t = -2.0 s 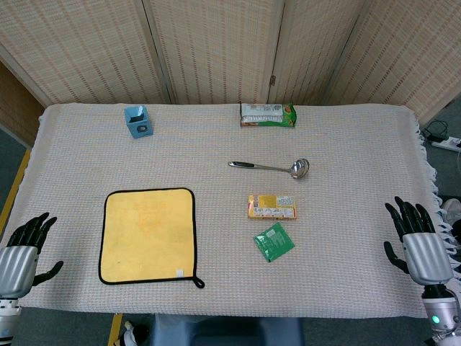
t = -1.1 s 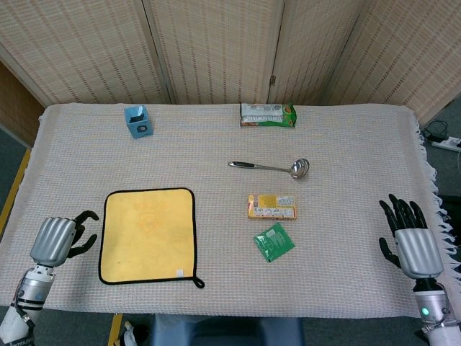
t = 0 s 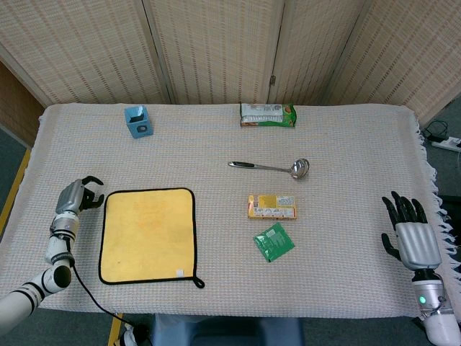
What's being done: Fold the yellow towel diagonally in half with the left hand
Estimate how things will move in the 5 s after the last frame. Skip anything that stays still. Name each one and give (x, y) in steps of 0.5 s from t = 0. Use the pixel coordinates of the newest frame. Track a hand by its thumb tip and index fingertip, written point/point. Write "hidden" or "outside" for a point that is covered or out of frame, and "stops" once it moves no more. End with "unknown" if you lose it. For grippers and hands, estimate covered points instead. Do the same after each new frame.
yellow towel with dark backing: (149, 236) (149, 236) (149, 236) (149, 236) (150, 236) (152, 239) (156, 242) (158, 244) (160, 246) (161, 247) (162, 249)
left robot hand: (103, 195)/(103, 185) (108, 200)/(109, 190) (108, 201)/(108, 192) (112, 201)/(112, 198) (117, 199)/(117, 196) (132, 211)/(132, 208) (148, 233)/(147, 229) (161, 244)/(161, 239) (168, 251)/(168, 247) (171, 261)/(171, 257) (175, 268)/(175, 264)
right robot hand: (383, 234)/(382, 197) (385, 236)/(385, 199) (386, 236)/(385, 199) (386, 236)/(386, 199) (385, 237)/(383, 200) (380, 241)/(377, 204) (376, 245)/(373, 207) stops

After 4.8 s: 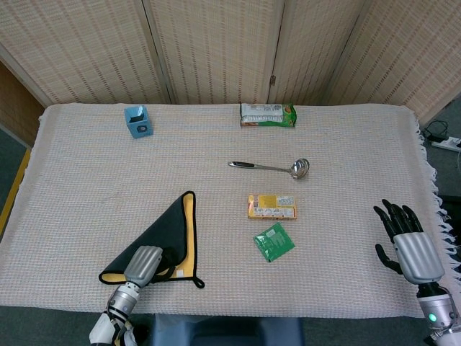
left robot hand: (174, 267)/(174, 263) (177, 270)/(177, 265) (179, 268)/(180, 263) (181, 275)/(184, 243) (162, 266)/(169, 228) (163, 265)/(171, 231) (169, 267)/(178, 237) (174, 269)/(184, 240) (172, 266)/(182, 236) (152, 255)/(162, 216) (109, 235)/(108, 196)
right robot hand: (377, 245)/(374, 207) (378, 244)/(375, 206) (377, 245)/(375, 207) (377, 246)/(374, 208) (377, 246)/(374, 208) (380, 246)/(378, 208) (391, 243)/(392, 204) (406, 241)/(414, 201) (414, 241)/(424, 200) (403, 242)/(409, 201) (380, 244)/(378, 206)

